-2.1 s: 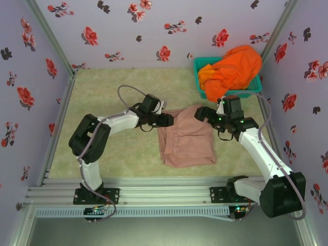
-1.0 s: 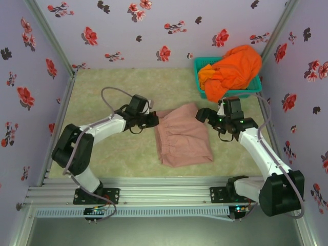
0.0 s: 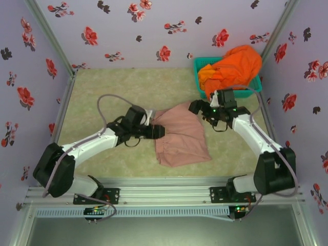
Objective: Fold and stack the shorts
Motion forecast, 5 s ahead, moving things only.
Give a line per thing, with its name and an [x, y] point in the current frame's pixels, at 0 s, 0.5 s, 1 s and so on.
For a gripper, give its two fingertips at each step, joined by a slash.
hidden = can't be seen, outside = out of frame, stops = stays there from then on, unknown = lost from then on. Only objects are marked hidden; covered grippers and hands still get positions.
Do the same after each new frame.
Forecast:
robot's left gripper: [155, 132]/[165, 131] [158, 147]/[165, 146] [162, 149]/[163, 148] [158, 159]/[162, 158] [155, 135]/[165, 133] [166, 127]/[178, 126] [157, 126]/[168, 123] [154, 123]/[167, 121] [161, 136]/[173, 135] [161, 145]/[173, 144] [161, 145]/[173, 143]
robot's right gripper: [190, 110]/[203, 118] [174, 100]/[186, 107] [170, 100]/[183, 108] [170, 103]/[182, 111] [169, 91]/[183, 97] [197, 110]/[213, 115] [196, 119]/[211, 125] [196, 122]/[211, 127] [194, 123]/[209, 128] [191, 123]/[206, 128] [191, 126]/[201, 129]

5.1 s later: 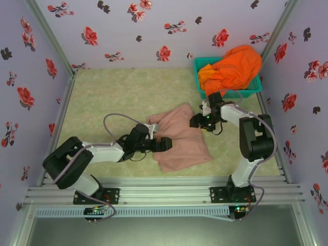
dusty pink shorts: [179, 140] [182, 139] [207, 137] [233, 137] [243, 138] stops
red-orange drawstring shorts: [234, 71] [234, 71] [234, 71] [234, 71] [234, 71] [234, 71] [235, 71] [232, 67] [230, 62] [225, 53] [213, 43]
robot's left gripper: [161, 145]/[173, 143] [154, 141]/[167, 140] [147, 135]/[161, 134] [145, 134]/[159, 133] [144, 133]/[158, 132] [144, 132]/[158, 131] [141, 132]/[155, 131] [138, 133]/[152, 132] stops
robot's right gripper: [191, 127]/[199, 129] [196, 131]/[196, 131] [224, 124]/[224, 124] [251, 123]/[251, 123] [259, 120]/[268, 118] [229, 89]/[249, 93] [211, 79]/[226, 81] [215, 85]/[216, 85] [218, 61]/[218, 61] [221, 36]/[221, 36] [217, 8]/[217, 8]

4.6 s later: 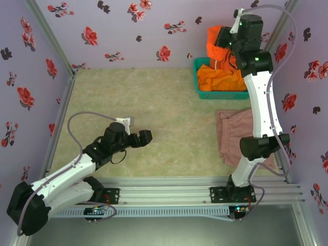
red-orange drawstring shorts: [224, 51] [210, 41] [135, 59] [149, 116] [155, 121] [156, 122] [156, 122] [155, 121] [157, 113] [150, 104] [121, 92]
robot's left gripper: [137, 134]/[151, 133] [136, 134]/[151, 133] [134, 133]/[148, 131] [128, 132]/[142, 131] [127, 133]/[141, 129] [133, 139]/[145, 134] [136, 136]/[145, 132] [140, 131]/[140, 131] [124, 107]/[124, 107] [97, 75]/[98, 75] [64, 44]/[65, 44]
robot's right gripper: [222, 31]/[222, 31] [205, 9]/[205, 9] [151, 17]/[151, 17] [159, 79]/[171, 78] [175, 106]/[190, 104] [198, 126]/[211, 125] [197, 128]/[206, 126] [201, 122]/[201, 122] [203, 106]/[203, 106] [192, 90]/[192, 90] [156, 94]/[156, 93]

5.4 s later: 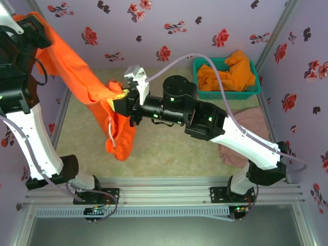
red-orange drawstring shorts: [87, 85] [120, 99] [152, 117] [153, 117] [153, 117] [150, 114] [145, 110] [142, 110] [142, 110] [142, 109] [141, 107]
robot's left gripper: [31, 18]/[32, 18] [85, 28]/[86, 28] [110, 60]/[122, 54] [100, 97]/[113, 86] [108, 132]/[120, 123] [115, 124]/[115, 123] [95, 93]/[114, 88] [93, 118]/[109, 109] [91, 126]/[105, 114] [90, 130]/[102, 117] [88, 136]/[99, 122]
robot's right gripper: [110, 98]/[110, 97] [163, 85]/[163, 85] [176, 86]/[187, 90] [168, 92]/[184, 95] [173, 113]/[190, 114] [179, 116]/[197, 116] [180, 118]/[198, 117] [166, 134]/[181, 127] [163, 140]/[170, 129] [172, 137]/[173, 134] [177, 119]/[177, 118]

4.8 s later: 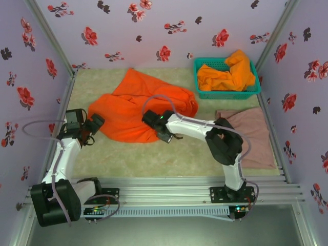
robot's left gripper: [88, 135]/[100, 121] [92, 139]/[101, 124] [100, 140]/[106, 132] [101, 128]/[104, 124] [104, 127]/[104, 126] [86, 106]/[87, 106] [82, 138]/[96, 127] [86, 151]/[96, 140] [92, 151]/[97, 141] [95, 150]/[98, 144] [86, 119]/[86, 119]
robot's right gripper: [171, 131]/[171, 131] [180, 115]/[180, 115] [176, 116]/[176, 116] [176, 117]/[176, 117] [176, 117]/[176, 117] [179, 117]/[179, 117] [178, 127]/[178, 127] [179, 128]/[179, 128] [179, 127]/[179, 127] [179, 127]/[179, 127] [177, 118]/[177, 118]

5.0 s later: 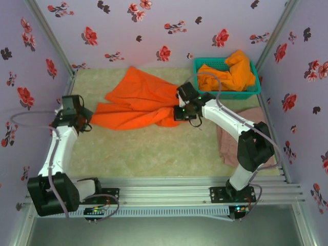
red-orange drawstring shorts: [141, 103] [130, 101] [128, 115] [131, 115] [137, 112] [141, 110] [142, 111] [142, 111] [142, 114] [140, 117] [140, 117]
robot's left gripper: [86, 118]/[86, 118] [65, 102]/[66, 101] [64, 114]/[65, 114] [88, 84]/[89, 83] [108, 67]/[108, 67] [117, 70]/[118, 70] [113, 72]/[130, 68] [112, 99]/[124, 90] [111, 112]/[123, 102] [106, 138]/[118, 126] [102, 127]/[113, 116]
robot's right gripper: [177, 117]/[177, 117] [168, 114]/[168, 114] [163, 149]/[163, 149] [171, 139]/[171, 139] [181, 134]/[181, 134] [185, 131]/[186, 131] [184, 123]/[201, 124] [158, 126]/[175, 127] [167, 126]/[183, 128] [169, 116]/[185, 116] [164, 109]/[179, 109]

